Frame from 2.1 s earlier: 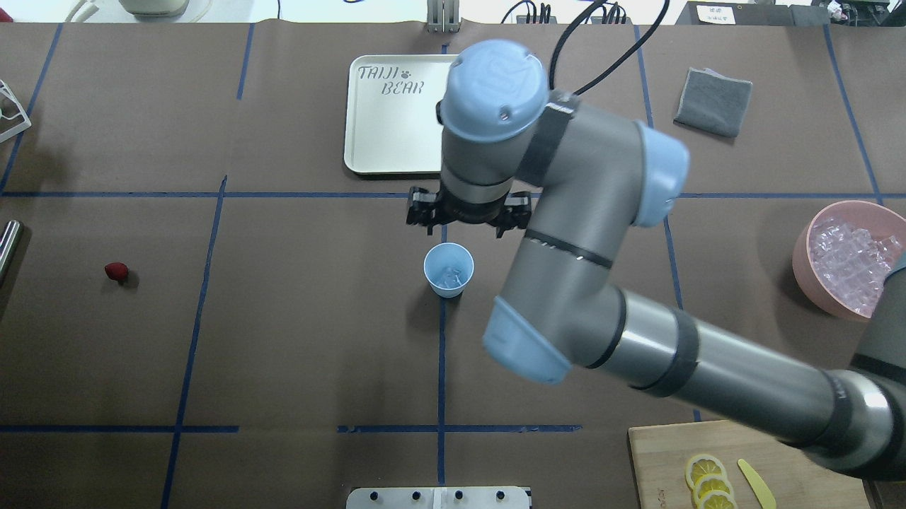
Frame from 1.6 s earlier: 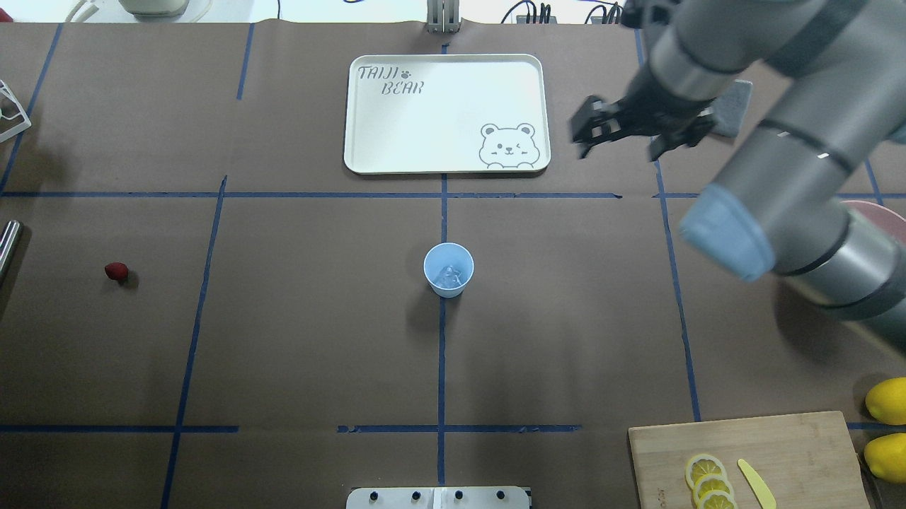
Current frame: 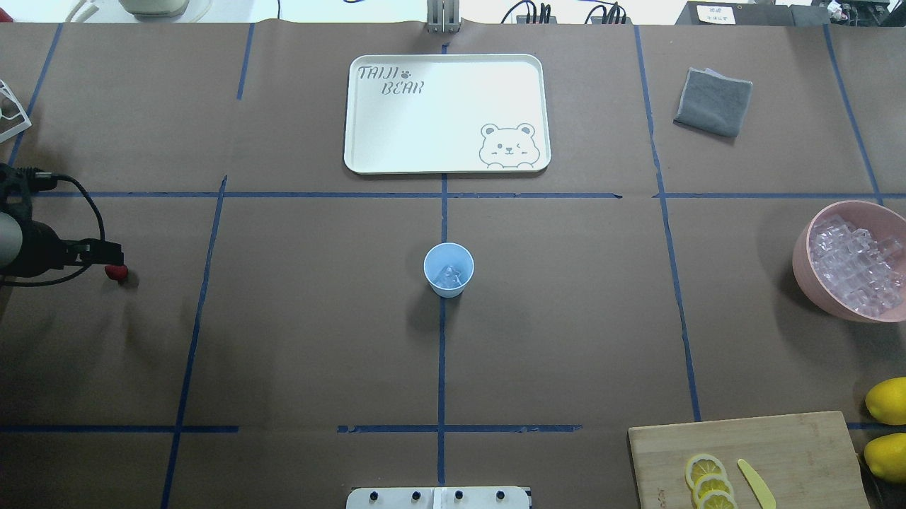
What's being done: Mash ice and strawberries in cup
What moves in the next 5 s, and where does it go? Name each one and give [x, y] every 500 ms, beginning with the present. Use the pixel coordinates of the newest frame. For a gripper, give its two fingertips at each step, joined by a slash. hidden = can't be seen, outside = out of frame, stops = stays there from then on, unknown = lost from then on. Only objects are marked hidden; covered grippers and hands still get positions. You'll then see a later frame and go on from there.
red strawberry: [118, 271] [118, 271] [118, 271] [118, 271] [118, 271] [119, 271] [126, 269] [207, 242] [312, 249] [405, 269] [436, 266]
robot's left gripper: [64, 261]/[120, 259] [94, 263]/[146, 259] [92, 267]/[144, 262] [92, 268]/[142, 264] [97, 269]/[139, 265] [105, 270]/[133, 267] [116, 269]/[135, 267] [177, 237]/[198, 232] [313, 255]/[333, 247] [394, 272]/[414, 264] [431, 265]/[450, 257]

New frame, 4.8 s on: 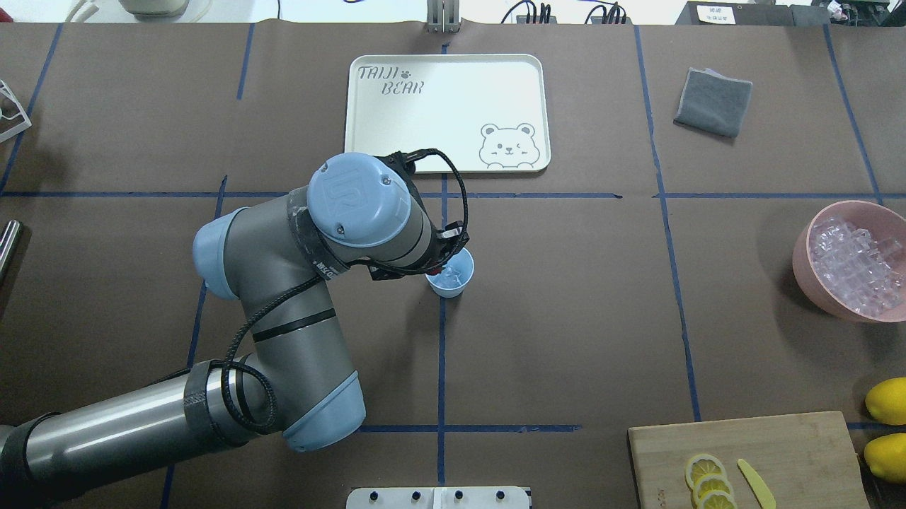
robot's left gripper: [422, 267]/[441, 259] [437, 263]/[456, 255] [424, 264]/[462, 249] [414, 256]/[467, 236] [328, 221]/[384, 204] [166, 206]/[228, 205] outside/[59, 221] outside/[10, 246] outside/[13, 243] outside/[16, 237] outside/[28, 245]

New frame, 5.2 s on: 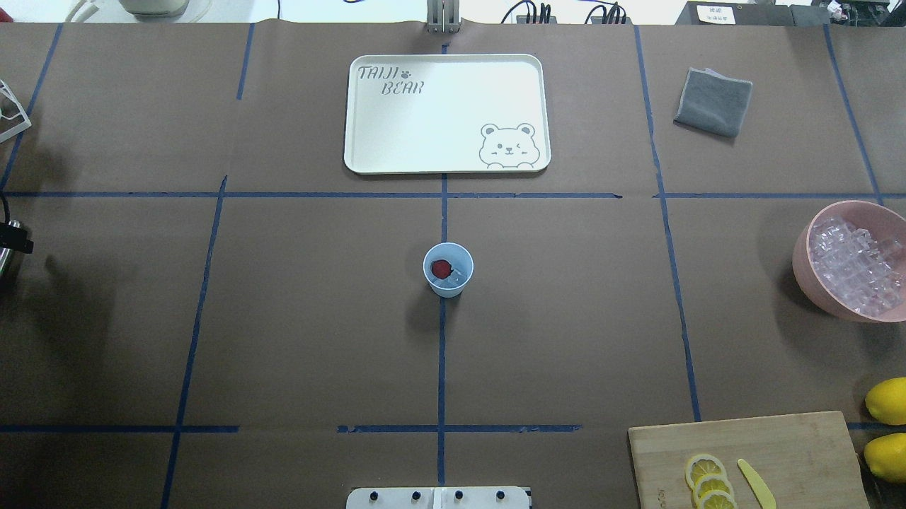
steel muddler with black tip: [0, 270] [0, 270] [0, 270] [0, 270] [21, 241] [61, 187] [124, 141] [187, 132] [264, 170] [346, 196] [393, 212]
robot's left gripper: outside/[28, 248] outside/[25, 252] outside/[24, 253] outside/[15, 253] [17, 227]/[33, 228] [61, 155]/[77, 158] [124, 97]/[141, 101] [174, 88]/[193, 94] [257, 137]/[275, 145] [350, 168]/[368, 176] [384, 183]/[402, 192]

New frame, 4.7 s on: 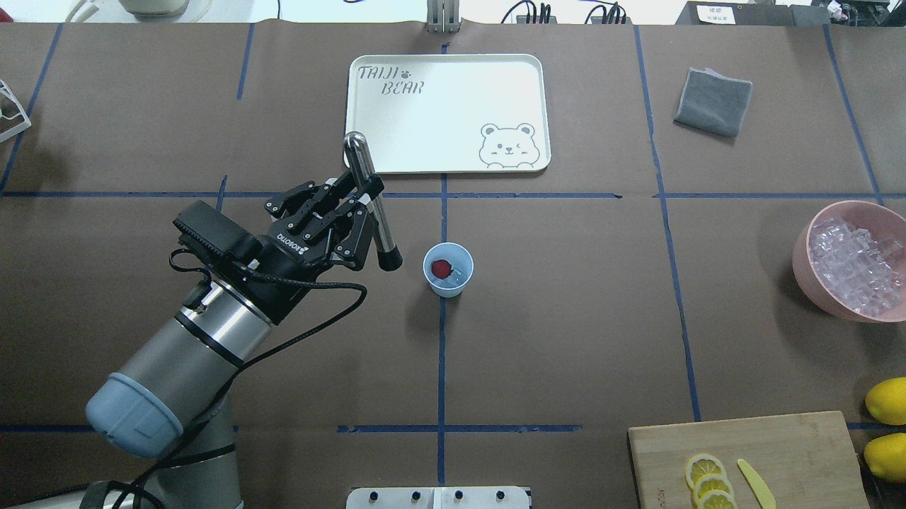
steel muddler with black tip: [372, 202] [402, 216] [432, 216] [439, 216] [440, 220] [441, 222] [443, 225] [444, 227] [446, 205] [447, 182] [392, 127]
robot's left gripper: [362, 171]/[380, 180] [393, 187]/[412, 196] [422, 186]/[441, 194] [434, 185]/[452, 193] [434, 190]/[452, 198] [440, 193]/[457, 200] [441, 197]/[458, 205] [441, 199]/[457, 207] [444, 192]/[461, 199] [442, 153]/[460, 162] [411, 85]/[428, 93]

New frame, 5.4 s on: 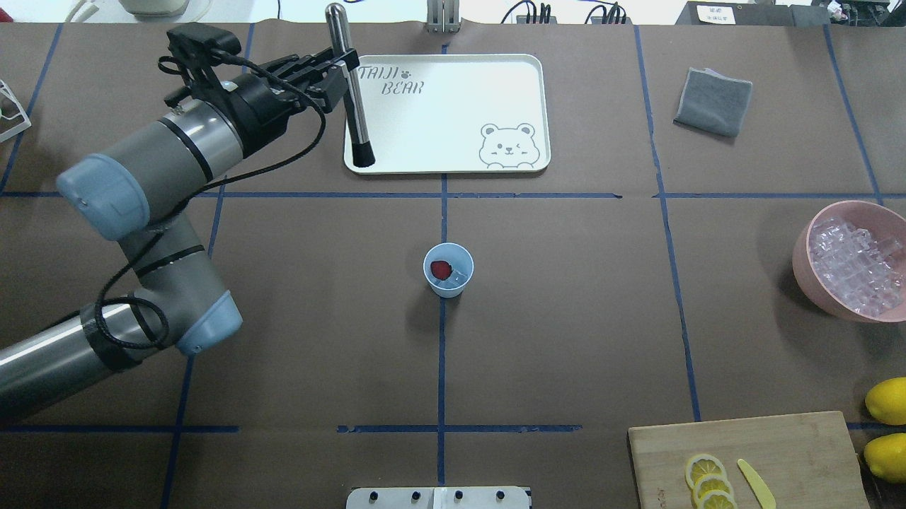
steel muddler with black tip: [350, 86] [273, 124] [173, 158] [97, 199] [38, 238] hidden hidden hidden [1, 266] stops
robot's left gripper: [344, 55]/[358, 58] [265, 94]/[277, 92] [168, 133]/[177, 126] [89, 173]/[101, 166] [41, 210]/[56, 208] outside/[15, 234] outside outside outside/[2, 236] outside/[4, 237] outside

